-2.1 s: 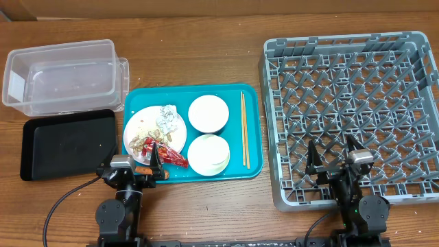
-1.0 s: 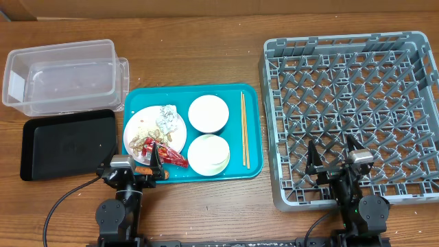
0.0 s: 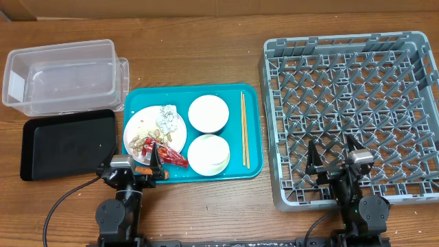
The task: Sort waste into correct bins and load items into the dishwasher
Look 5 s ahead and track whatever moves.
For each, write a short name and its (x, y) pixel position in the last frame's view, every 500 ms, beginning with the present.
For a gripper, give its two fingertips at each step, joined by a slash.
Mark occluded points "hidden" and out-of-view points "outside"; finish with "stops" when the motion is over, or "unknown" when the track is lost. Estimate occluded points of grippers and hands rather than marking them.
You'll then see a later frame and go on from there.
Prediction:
robot's left gripper: (118, 146)/(154, 145) (118, 146)/(154, 145) (114, 149)/(151, 146) (107, 131)/(146, 125) (121, 108)/(156, 102) (152, 110)/(182, 108) (155, 113)/(180, 112) (166, 113)/(166, 113) (143, 82)/(143, 82) (85, 55)/(88, 54) (82, 72)/(97, 67)
robot's right gripper: (311, 141)/(347, 136) (310, 142)/(346, 137) (319, 139)/(356, 138) (318, 128)/(354, 132) (319, 122)/(356, 128) (320, 123)/(358, 130) stops

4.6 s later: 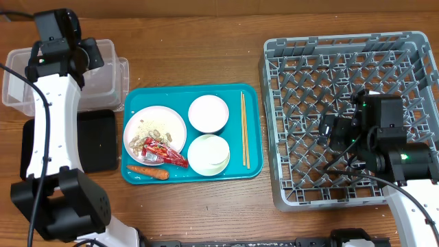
red snack wrapper: (164, 152) (164, 152) (164, 152) (164, 152) (158, 140) (151, 124) (119, 95) (92, 86) (88, 91) stops
white cup: (213, 151) (213, 151) (213, 151) (213, 151) (213, 151) (213, 151) (213, 151) (213, 151) (213, 151) (213, 151) (212, 141)
robot's left gripper: (81, 57)/(87, 55) (89, 80)/(105, 75) (137, 145)/(161, 134) (158, 165)/(178, 151) (167, 159)/(171, 156) (164, 151)/(164, 151) (101, 74)/(101, 74) (76, 77)/(86, 68) (114, 119)/(130, 110) (173, 125)/(194, 122) (192, 144)/(213, 145)
robot's right gripper: (321, 126)/(358, 132) (321, 126)/(358, 132) (321, 129)/(358, 135) (321, 130)/(358, 137) (320, 130)/(358, 137) (320, 130)/(358, 137) (320, 131)/(358, 138) (320, 132)/(358, 139) (315, 122)/(351, 128) (287, 125)/(316, 130) (293, 131)/(326, 137)

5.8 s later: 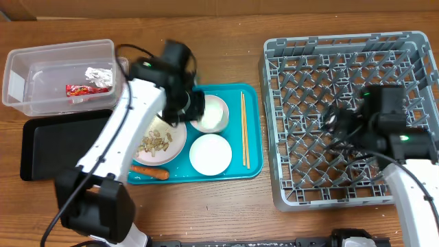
white cup: (210, 115) (258, 98) (276, 100) (283, 102) (289, 104) (329, 119) (392, 144) (408, 155) (397, 157) (394, 158) hidden
robot's left gripper: (199, 120)/(200, 120) (249, 93)/(249, 93) (267, 103)/(267, 103) (279, 108)/(280, 108) (273, 110)/(278, 108) (185, 108)/(195, 105) (155, 105)/(167, 102) (155, 105)/(166, 102) (154, 105)/(166, 102) (154, 105)/(166, 102) (146, 113)/(162, 108)
robot's right gripper: (324, 120)/(358, 133) (288, 121)/(302, 114) (289, 120)/(292, 103) (290, 117)/(291, 105) (289, 114)/(293, 105) (333, 107)/(349, 114) (420, 143)/(435, 163) (408, 147)/(421, 167) (396, 142)/(413, 169) (381, 110)/(399, 132) (265, 116)/(288, 114)

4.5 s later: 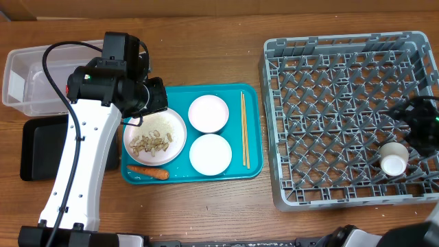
white bowl: (211, 154) (211, 154) (211, 154) (217, 155) (276, 88) (397, 35) (420, 56) hidden hidden (371, 79) (371, 79)
robot's left gripper: (154, 105)/(166, 102) (146, 113)/(162, 108) (123, 120)/(146, 111) (123, 120)/(146, 111) (122, 120)/(146, 111) (123, 119)/(146, 110) (123, 118)/(146, 109) (123, 116)/(147, 106) stops
robot's right gripper: (381, 110)/(399, 132) (265, 116)/(288, 114) (225, 149)/(243, 144) (234, 154)/(234, 154) (296, 87)/(296, 87) (434, 54)/(434, 54) (429, 78)/(429, 78) (383, 92)/(394, 94) (339, 69)/(369, 76) (239, 89)/(265, 88) (220, 114)/(237, 113)

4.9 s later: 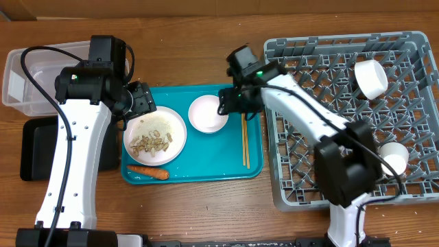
pale pink bowl: (209, 114) (213, 119) (288, 56) (361, 71) (352, 78) (336, 83) (329, 88) (322, 92) stops
robot's right gripper: (221, 110)/(241, 109) (235, 117)/(235, 117) (351, 51)/(351, 51) (378, 83)/(378, 83) (359, 90)/(359, 91) (323, 103)/(349, 113) (287, 72)/(324, 80) (235, 118)/(263, 118) (226, 145)/(246, 142) (227, 148)/(247, 146) (227, 150)/(247, 149)

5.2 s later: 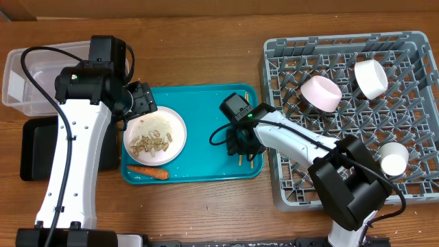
wooden chopstick: (243, 128) (248, 119) (253, 109) (265, 112) (289, 136) (289, 139) (289, 142) stops
wooden chopstick: (250, 131) (250, 131) (250, 131) (250, 131) (250, 131) (250, 131) (250, 131) (250, 131) (249, 132) (260, 122) (282, 97)
robot's right gripper: (233, 149)/(247, 148) (242, 151)/(245, 151) (246, 152)/(246, 152) (284, 139)/(285, 139) (292, 156)/(295, 156) (276, 128)/(293, 128) (246, 125)/(264, 123) (240, 141)/(257, 138) (244, 144)/(251, 143) (251, 136)/(251, 136) (290, 120)/(290, 120)

